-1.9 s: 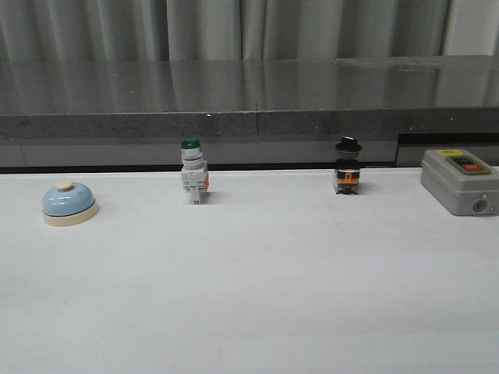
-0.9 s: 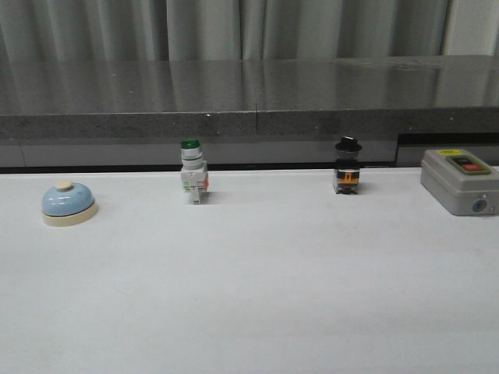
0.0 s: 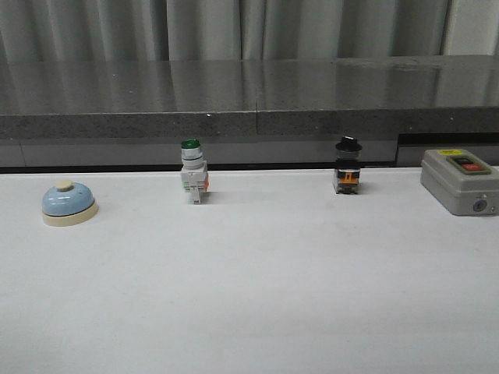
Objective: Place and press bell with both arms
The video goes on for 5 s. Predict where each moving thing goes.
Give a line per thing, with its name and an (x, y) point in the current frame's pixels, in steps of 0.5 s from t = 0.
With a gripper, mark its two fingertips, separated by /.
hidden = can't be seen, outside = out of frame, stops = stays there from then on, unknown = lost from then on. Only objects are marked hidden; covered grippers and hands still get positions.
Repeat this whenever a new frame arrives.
blue bell with cream base: (69, 204) (69, 204) (69, 204) (69, 204) (69, 204) (69, 204) (69, 204) (68, 204) (62, 202) (57, 192) (156, 143)
robot's left gripper: outside outside outside outside/(12, 62) (25, 124)/(72, 123) (39, 191)/(84, 192) (44, 211)/(88, 213) (44, 214)/(88, 215) (48, 218)/(84, 220) (44, 203)/(80, 205) (143, 151)/(179, 158)

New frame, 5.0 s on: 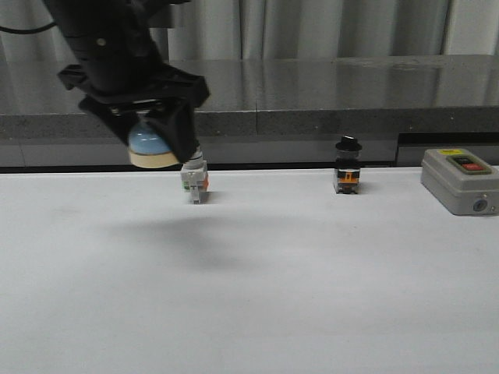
blue bell with cream base: (156, 143) (254, 190) (276, 225) (277, 233) stops
robot's left gripper: (143, 151)/(179, 158) (256, 189)/(293, 202) (264, 238)/(301, 254) (258, 237)/(312, 260) (269, 188)/(325, 206) (237, 84)/(296, 92) (121, 32)/(179, 32) outside outside outside outside

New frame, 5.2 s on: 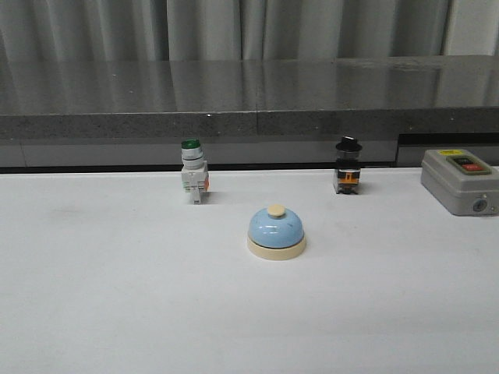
robot's right gripper: outside outside outside outside outside outside outside outside outside outside (339, 149)/(339, 149)

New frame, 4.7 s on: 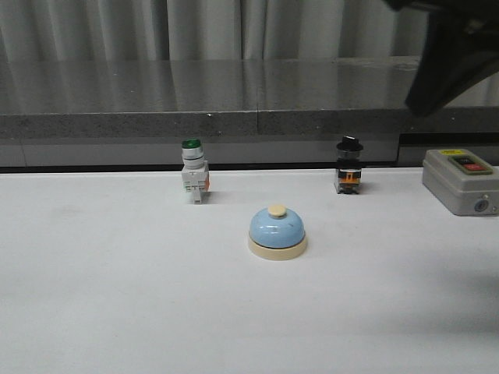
robot's right gripper: (417, 115)/(417, 115) (306, 162)/(306, 162) (283, 192)/(283, 192) (282, 210)/(282, 210) (282, 219)/(282, 219) (276, 179)/(276, 179) (334, 67)/(334, 67) outside outside outside outside

